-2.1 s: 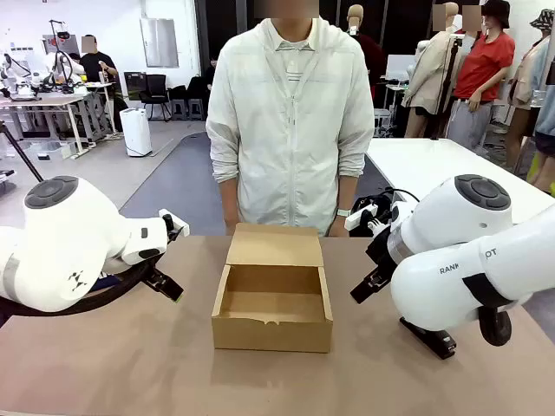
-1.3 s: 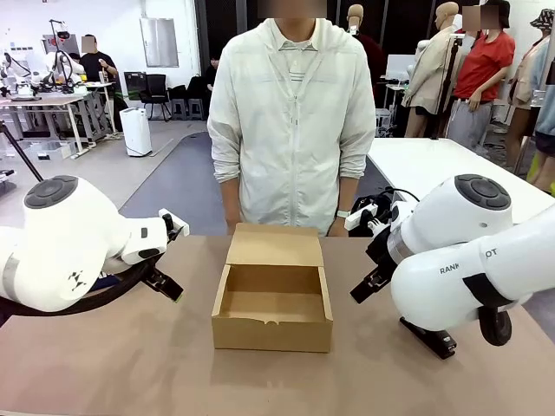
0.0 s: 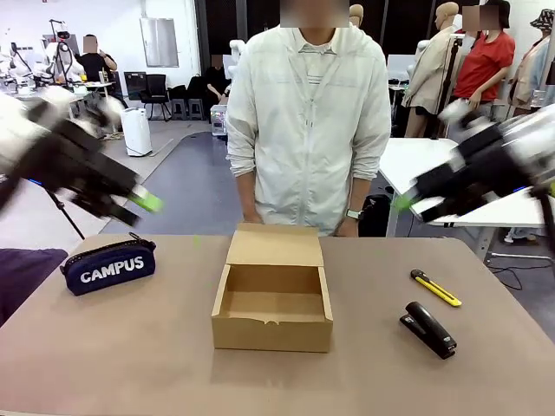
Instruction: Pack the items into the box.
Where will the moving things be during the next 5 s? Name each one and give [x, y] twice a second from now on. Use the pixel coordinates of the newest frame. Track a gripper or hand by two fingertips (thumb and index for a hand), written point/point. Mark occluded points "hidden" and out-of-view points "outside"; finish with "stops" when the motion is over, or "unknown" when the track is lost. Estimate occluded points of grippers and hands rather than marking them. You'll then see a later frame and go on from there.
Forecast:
hand on the left: [259, 228]/[256, 237] [250, 213]/[241, 217] [179, 205]/[147, 213] [177, 213]/[144, 223] [175, 214]/[142, 225] [178, 213]/[146, 223] [206, 215]/[187, 228] [240, 223]/[233, 230] [235, 237]/[230, 246] stops
hand on the right: [337, 237]/[341, 247] [324, 238]/[328, 248] [318, 239]/[323, 249] [318, 238]/[323, 248] [318, 237]/[323, 248] [318, 239]/[322, 249] [319, 239]/[324, 249] [325, 239]/[329, 249] [328, 239]/[332, 249] [331, 238]/[335, 248] [332, 237]/[336, 247]
robot's left gripper: [153, 207]/[136, 220] outside outside outside outside [27, 194]/outside [78, 214]/[37, 215] [81, 216]/[41, 218] [108, 231]/[72, 232] [91, 236]/[73, 228] [84, 234]/[96, 220]
robot's right gripper: [423, 220]/[400, 205] outside outside outside stops

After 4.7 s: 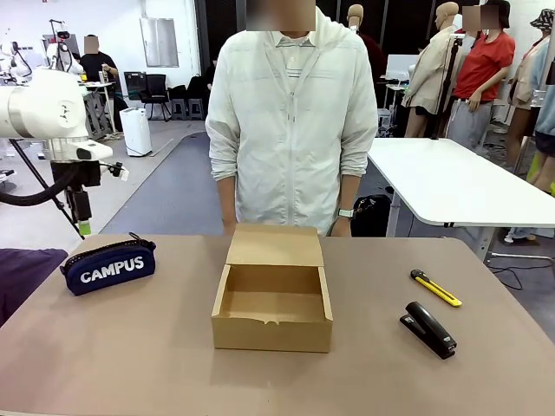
navy CAMPUS pencil case: [109, 267] [109, 267] [109, 267] [109, 268] [109, 270] [109, 270] [107, 270] [100, 262] [76, 233] [59, 204] [135, 228]
robot's left gripper: [84, 234]/[79, 223] [83, 234]/[91, 221] [100, 231]/[102, 214] [106, 257]/[107, 238] [110, 280]/[112, 265] [111, 278]/[113, 267] [111, 279]/[112, 273] [108, 273]/[108, 272] [76, 234]/[77, 234] [56, 212]/[57, 211] [64, 218]/[65, 217]

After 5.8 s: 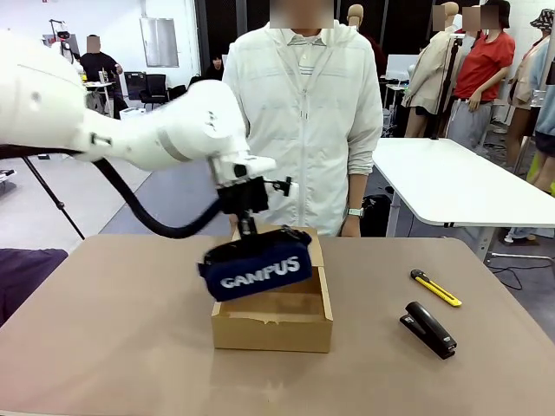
navy CAMPUS pencil case: [257, 265] [267, 269] [265, 275] [267, 291] [268, 292] [270, 293] [273, 301] stops
hand on the right: [341, 237]/[345, 247] [341, 237]/[345, 247] [341, 236]/[345, 247] [340, 236]/[344, 246] [340, 236]/[344, 246] [340, 236]/[344, 246] [340, 236]/[344, 246] [340, 236]/[344, 246] [339, 236]/[344, 246] [336, 236]/[340, 247] [350, 237]/[361, 249]
robot's left gripper: [256, 270]/[257, 270] [270, 272]/[270, 271] [269, 281]/[269, 280] [270, 304]/[270, 304] [271, 309]/[271, 308] [274, 300]/[274, 293] [273, 273]/[274, 260] [237, 221]/[246, 224] [82, 170]/[110, 195] [35, 183]/[63, 212] [46, 179]/[73, 207]

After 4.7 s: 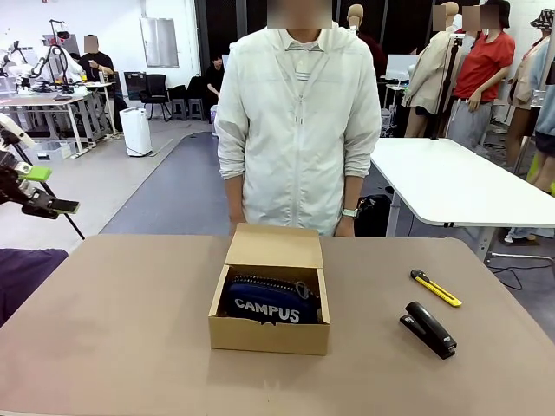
hand on the left: [242, 237]/[238, 245] [237, 236]/[232, 245] [232, 236]/[227, 245] [225, 237]/[219, 247] [221, 239]/[216, 248] [222, 239]/[217, 249] [229, 239]/[224, 248] [237, 239]/[233, 248] [247, 237]/[243, 246] [243, 237]/[239, 246] [237, 237]/[233, 246]
hand on the right: [335, 237]/[339, 247] [360, 237]/[376, 250] [385, 237]/[414, 252] [385, 242]/[414, 257] [379, 239]/[406, 254] [367, 233]/[387, 244] [343, 232]/[353, 237] [342, 238]/[347, 246] [349, 240]/[353, 250] [341, 242]/[345, 252] [333, 242]/[337, 252]
robot's right gripper: outside outside outside outside [516, 227]/[486, 204] [491, 263]/[455, 265] [487, 268]/[451, 271] [457, 290]/[424, 293] [459, 290]/[426, 292] [449, 292]/[426, 302] [451, 285]/[430, 298]

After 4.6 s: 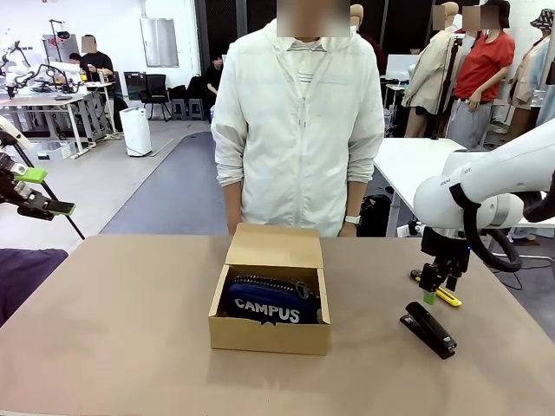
yellow utility knife: [435, 288] [435, 288] [435, 288] [435, 288] [435, 288] [435, 288] [442, 283] [470, 276] [479, 272] [390, 235] [274, 247]
robot's right gripper: [449, 291]/[428, 302] [451, 284]/[430, 297] [449, 287]/[427, 299] [446, 285]/[426, 297] [440, 289]/[431, 295] [439, 290]/[433, 293] [447, 285]/[440, 288] [480, 267]/[473, 270] [481, 275]/[474, 277] [397, 233]/[394, 239] [267, 242]/[268, 250]

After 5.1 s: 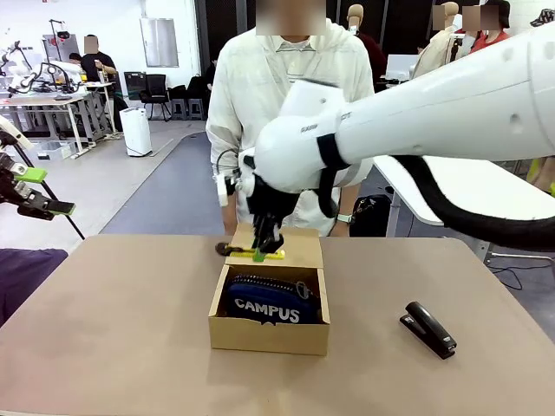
yellow utility knife: [250, 252] [248, 258] [258, 285] [268, 309] hidden hidden hidden hidden hidden hidden hidden
hand on the left: [237, 237]/[232, 245] [237, 237]/[232, 245] [237, 237]/[232, 245] [237, 237]/[232, 245] [236, 237]/[232, 245] [234, 237]/[230, 245] [234, 237]/[230, 245] [234, 237]/[230, 245] [239, 211]/[232, 221] [245, 179]/[234, 191] [251, 147]/[236, 161]
hand on the right: [330, 241]/[335, 250] [331, 241]/[336, 250] [331, 241]/[336, 250] [330, 241]/[335, 250] [330, 241]/[334, 250] [328, 241]/[332, 250] [326, 241]/[331, 250] [326, 241]/[330, 250] [319, 217]/[328, 227] [310, 187]/[325, 199] [302, 157]/[323, 170]
robot's right gripper: [257, 251]/[258, 259] [254, 259]/[255, 267] [263, 286]/[264, 294] [272, 296]/[270, 305] [276, 287]/[270, 306] [299, 277]/[289, 294] [402, 266]/[388, 251] [504, 292]/[487, 247] [508, 289]/[491, 241] stops

